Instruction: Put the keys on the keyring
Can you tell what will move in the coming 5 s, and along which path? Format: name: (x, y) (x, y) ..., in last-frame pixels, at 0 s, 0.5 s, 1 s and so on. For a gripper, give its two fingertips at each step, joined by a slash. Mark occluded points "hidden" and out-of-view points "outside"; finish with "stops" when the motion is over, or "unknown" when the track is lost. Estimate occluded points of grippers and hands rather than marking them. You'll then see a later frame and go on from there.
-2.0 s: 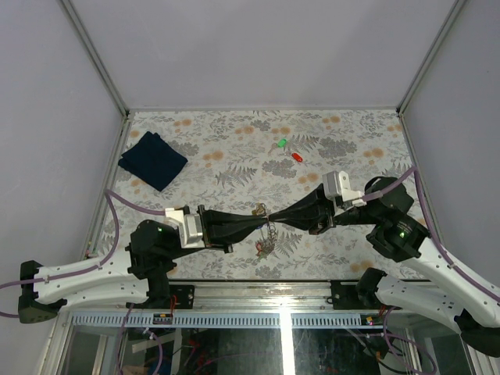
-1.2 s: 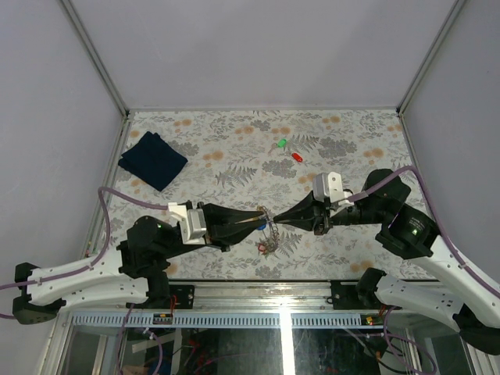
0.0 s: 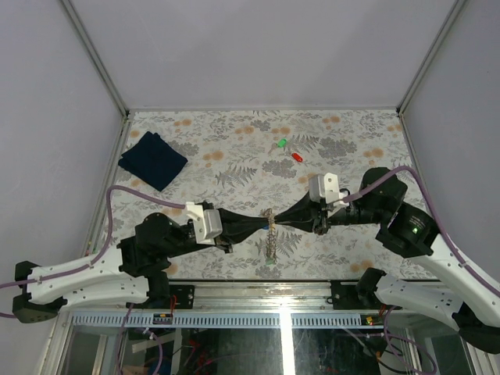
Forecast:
large keyring with small rings: (270, 236) (267, 235) (264, 234) (263, 232) (267, 229) (278, 223) (282, 213) (300, 224) (317, 235) (312, 233) (311, 235)
key with blue tag: (266, 226) (261, 224) (258, 223) hidden hidden (275, 208) (284, 203) (299, 211) (314, 219) stops
robot's left gripper: (271, 223)/(271, 223) (264, 221)/(264, 222) (261, 218)/(261, 219) (263, 219)/(263, 219) (261, 213)/(263, 221) (247, 194)/(253, 205) (253, 178)/(259, 184) (273, 163)/(282, 167) (289, 155)/(297, 159) (285, 150)/(293, 154) (286, 147)/(292, 150)
robot's right gripper: (275, 221)/(275, 218) (273, 222)/(273, 210) (268, 220)/(267, 207) (265, 221)/(264, 211) (265, 216)/(265, 216) (285, 209)/(285, 209) (287, 205)/(287, 205) (304, 212)/(304, 212) (319, 218)/(319, 218) (317, 219)/(317, 219) (314, 221)/(314, 221)

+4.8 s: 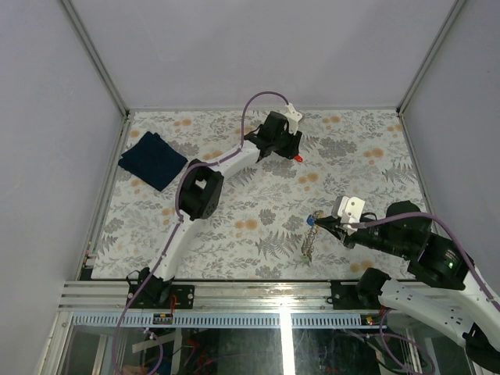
key with blue tag: (310, 220) (311, 220) (309, 221) (308, 222) (309, 221) (306, 222) (306, 223) (305, 224) stops
key with red tag: (297, 158) (298, 158) (297, 158) (297, 158) (296, 159) (292, 161) (283, 188) (274, 215) (265, 243) (265, 236) (266, 235)
robot's left gripper: (284, 146)/(291, 149) (285, 149)/(292, 152) (285, 144)/(290, 147) (285, 146)/(290, 149) (287, 147)/(290, 148) (287, 151)/(287, 151) (283, 156)/(283, 156) (282, 221)/(282, 221) (272, 231)/(272, 231) (269, 223)/(274, 226) (267, 220)/(274, 223)
robot's right gripper: (315, 221)/(315, 221) (313, 221)/(313, 221) (311, 223)/(311, 223) (310, 224)/(310, 224) (310, 224)/(310, 224) (310, 224)/(310, 224) (310, 223)/(310, 223) (310, 225)/(310, 225) (308, 228)/(308, 228) stops

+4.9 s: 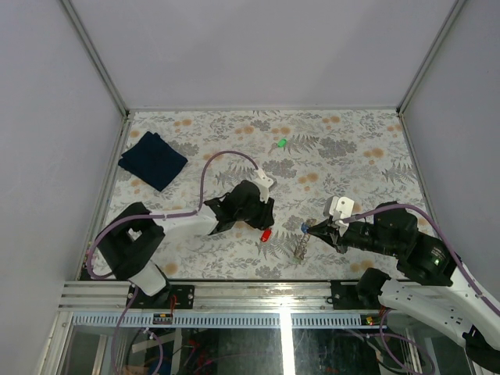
large keyring with small rings: (304, 240) (302, 241) (302, 242) (302, 243) (302, 242) (302, 242) (302, 242) (299, 239) (286, 229) (271, 222) (268, 222)
key with blue tag: (304, 228) (303, 228) (302, 229) (302, 229) (302, 229) (301, 229) (301, 229) (298, 226) (286, 216) (268, 211) (261, 209)
key with red tag: (266, 235) (266, 235) (266, 236) (265, 236) (265, 236) (265, 236) (269, 231) (268, 220) (256, 209) (247, 204) (243, 208)
robot's left gripper: (267, 218)/(273, 222) (266, 221)/(272, 225) (269, 223)/(274, 227) (271, 225)/(273, 227) (271, 225)/(273, 227) (270, 226)/(272, 227) (272, 224)/(272, 224) (272, 213)/(273, 213) (262, 200)/(262, 200) (248, 192)/(248, 192) (247, 200)/(247, 200)
robot's right gripper: (307, 230)/(307, 230) (307, 230)/(307, 230) (306, 231)/(306, 231) (306, 231)/(306, 231) (306, 231)/(306, 231) (305, 231)/(305, 231) (305, 231)/(305, 231) (303, 229)/(303, 229) (290, 217)/(290, 217) (272, 208)/(272, 208) (267, 211)/(267, 211)

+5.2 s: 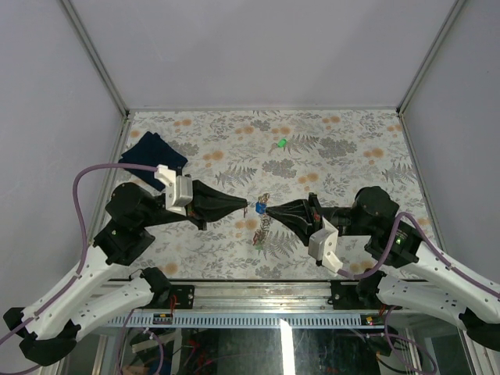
large keyring with small rings: (263, 220) (263, 223) (260, 232) (257, 241) (257, 238) (258, 227) (255, 229) (254, 225) (253, 229) (253, 226) (255, 225)
key with blue tag: (260, 208) (260, 209) (255, 218) (249, 227) (249, 228) (252, 224) (246, 220) (248, 215) stops
key with red tag: (245, 211) (248, 213) (246, 218) (244, 224) (245, 220) (246, 210) stops
robot's left gripper: (249, 202)/(249, 203) (251, 207)/(251, 207) (251, 212)/(251, 212) (250, 222)/(250, 222) (247, 210)/(247, 210) (247, 200)/(247, 200) (246, 205)/(246, 205) stops
robot's right gripper: (266, 211)/(266, 211) (263, 212)/(263, 212) (258, 228)/(258, 228) (257, 231)/(257, 231) (254, 223)/(254, 223) (258, 216)/(258, 216) (256, 214)/(256, 214) (253, 212)/(253, 212) (252, 211)/(252, 211) (251, 209)/(251, 209) (253, 206)/(253, 206)

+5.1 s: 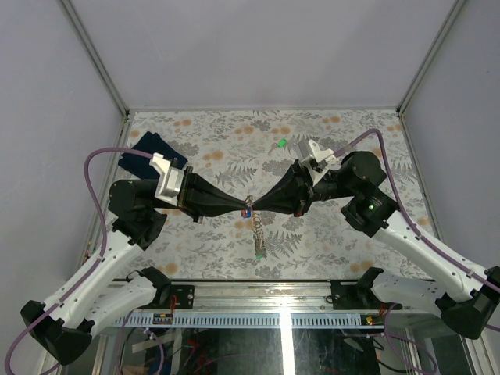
large keyring with small rings: (255, 227) (252, 220) (255, 219) (259, 218) (256, 202) (258, 220) (258, 226) (256, 225) (255, 221) stops
key with blue tag: (248, 213) (248, 207) (250, 207) (251, 206) (255, 190) (251, 207) (249, 214) (249, 213) (251, 209) (252, 206) (253, 205)
robot's right gripper: (253, 205)/(253, 205) (254, 200)/(254, 200) (256, 197)/(256, 197) (257, 195)/(257, 195) (260, 187)/(260, 187) (261, 206)/(261, 206) (257, 209)/(257, 209) (254, 208)/(254, 208) (256, 203)/(256, 203) (257, 199)/(257, 199) (260, 201)/(260, 201)

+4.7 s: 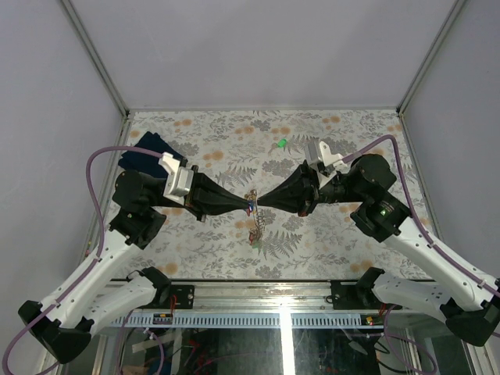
large keyring with small rings: (255, 219) (259, 221) (257, 210) (260, 210) (260, 211) (259, 210) (260, 211) (260, 211) (260, 209) (260, 210) (255, 212)
key with blue tag: (252, 205) (255, 205) (253, 199) (252, 194) (253, 194) (252, 195) hidden (255, 201) (256, 199) (256, 198) (251, 202)
key with red tag: (248, 210) (251, 210) (252, 204) (252, 202) (255, 201) (255, 200) (254, 201) (254, 203) (254, 202) (252, 201) (247, 202)
robot's left gripper: (250, 205)/(250, 205) (251, 203)/(251, 203) (251, 200)/(251, 200) (249, 194)/(248, 204) (252, 186)/(251, 201) (257, 189)/(256, 198) (259, 193)/(259, 196) (260, 193)/(260, 193) (261, 194)/(261, 194) (257, 191)/(257, 191) (254, 197)/(254, 198)
robot's right gripper: (258, 200)/(258, 200) (260, 199)/(260, 199) (260, 193)/(260, 193) (261, 190)/(261, 190) (261, 191)/(261, 191) (261, 191)/(261, 191) (261, 192)/(261, 192) (261, 192)/(261, 192) (264, 197)/(264, 190) (270, 200)/(270, 187) (258, 201)/(259, 190)

